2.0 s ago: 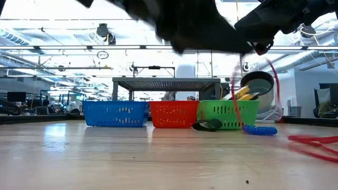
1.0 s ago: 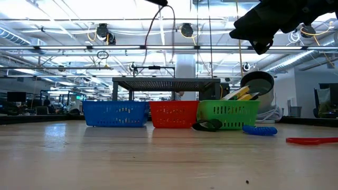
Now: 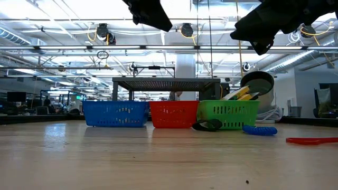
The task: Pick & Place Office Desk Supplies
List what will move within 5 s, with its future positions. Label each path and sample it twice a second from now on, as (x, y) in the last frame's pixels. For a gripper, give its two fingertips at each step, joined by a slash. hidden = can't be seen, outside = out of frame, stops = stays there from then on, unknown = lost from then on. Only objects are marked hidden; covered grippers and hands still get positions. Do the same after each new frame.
robot's left gripper: (170, 29)/(172, 27) (192, 27)/(193, 16) (279, 54)/(290, 43) outside (324, 82)/outside (190, 30)/(183, 22) (124, 53)/(118, 58) outside outside outside outside
robot's right gripper: (236, 35)/(233, 43) (247, 39)/(242, 47) (243, 36)/(238, 44) (240, 35)/(236, 42) (255, 38)/(249, 46) (276, 35)/(268, 45) outside outside outside outside outside

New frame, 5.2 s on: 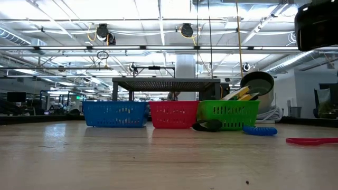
red elastic band: (322, 141) (322, 141) (322, 141) (322, 141) (320, 104) (293, 55) (270, 30) (265, 99) (264, 149) stops
robot's left gripper: outside outside outside outside outside outside outside outside outside (194, 33)/(196, 23) (206, 77)/(206, 70)
robot's right gripper: outside outside outside outside outside (265, 41)/(265, 41) (269, 15)/(266, 20) outside outside outside outside

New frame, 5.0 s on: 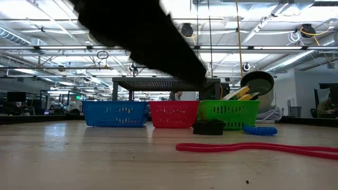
red elastic band: (264, 149) (264, 149) (264, 149) (267, 148) (273, 145) (253, 60) (192, 24) (181, 46) hidden hidden hidden
robot's left gripper: (206, 77)/(206, 70) (193, 119)/(194, 117) (190, 122)/(189, 120) (190, 144)/(189, 147) (188, 147)/(188, 147) (246, 5)/(246, 5) outside (180, 9)/(180, 9) (174, 28)/(175, 27) (172, 32)/(176, 26) (191, 24)/(189, 7)

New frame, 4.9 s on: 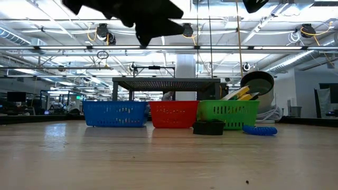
blue coil wristband keychain: (260, 130) (260, 130) (260, 130) (260, 130) (260, 127) (260, 125) (234, 17) (219, 2) stops
robot's left gripper: (183, 31)/(182, 16) (205, 54)/(201, 33) outside outside outside outside outside outside outside outside outside
robot's right gripper: outside (255, 57)/(254, 58) (260, 108)/(260, 109) (265, 126)/(262, 127) (273, 144)/(268, 144) (276, 150)/(276, 150) (238, 36)/(237, 37) (222, 1)/(222, 2) (222, 2)/(222, 2) outside/(219, 0) outside/(219, 1)

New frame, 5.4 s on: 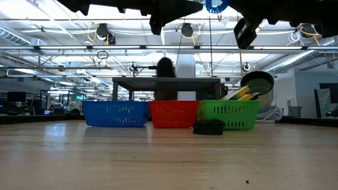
blue coil wristband keychain: (217, 3) (217, 1) (216, 1) (213, 2) (201, 1) (190, 2) (190, 9) (192, 11) (191, 14) (191, 14) (176, 16)
robot's left gripper: (203, 4)/outside (204, 1)/outside outside outside outside outside (204, 1)/outside (202, 7)/outside (202, 10)/outside (203, 4)/(203, 3) (196, 7)/(196, 6)
robot's right gripper: outside/(219, 1) outside/(219, 1) (218, 2)/(217, 3) (215, 2)/(215, 3) outside outside/(191, 0) (193, 14)/(193, 15) (194, 14)/(194, 15) (194, 15)/(193, 16) (194, 15)/(194, 17) (197, 11)/(194, 29)

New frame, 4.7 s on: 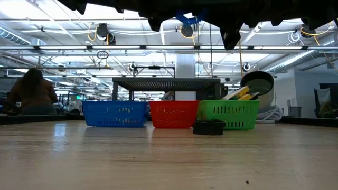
blue coil wristband keychain: (190, 14) (167, 18) (135, 42) (116, 56) hidden hidden hidden hidden hidden hidden hidden
robot's left gripper: (202, 5)/(203, 4) (179, 11)/(180, 10) (129, 39)/(130, 39) (127, 61)/(129, 61) (144, 53)/(151, 48) outside outside outside outside outside outside
robot's right gripper: (195, 10)/(193, 18) (198, 16)/(195, 37) (196, 17)/(193, 36) (195, 18)/(193, 36) (190, 2)/(188, 21) outside/(187, 16) (188, 5)/(186, 23) (190, 1)/(187, 20) (190, 1)/(187, 20) (190, 0)/(187, 20) outside/(185, 9)

